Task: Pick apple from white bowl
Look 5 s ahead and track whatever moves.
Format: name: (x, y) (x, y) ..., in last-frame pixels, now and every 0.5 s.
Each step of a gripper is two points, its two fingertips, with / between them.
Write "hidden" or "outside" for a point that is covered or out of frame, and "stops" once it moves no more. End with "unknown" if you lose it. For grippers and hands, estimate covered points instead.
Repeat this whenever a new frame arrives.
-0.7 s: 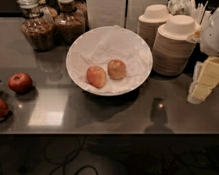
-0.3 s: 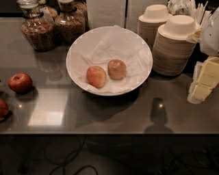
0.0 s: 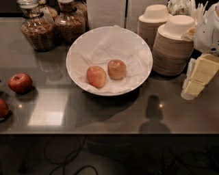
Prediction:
robot gripper with yellow fingers: (187, 98)/(182, 37) (159, 88)/(155, 35) (149, 85)/(145, 36) (143, 84)/(140, 38) (128, 80)/(125, 42) (123, 80)/(121, 43) (121, 80)/(120, 48) (121, 82)/(119, 50) (120, 83)/(118, 52) (118, 84)/(116, 54) (117, 85)/(115, 58)

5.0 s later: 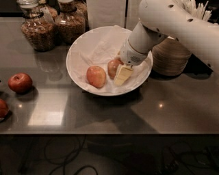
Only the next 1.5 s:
red-yellow apple: (117, 69) (117, 71) (116, 72) (119, 62)
robot gripper with yellow fingers: (117, 85)/(115, 58) (116, 84)/(114, 61) (115, 84)/(113, 63) (119, 74)/(115, 55)

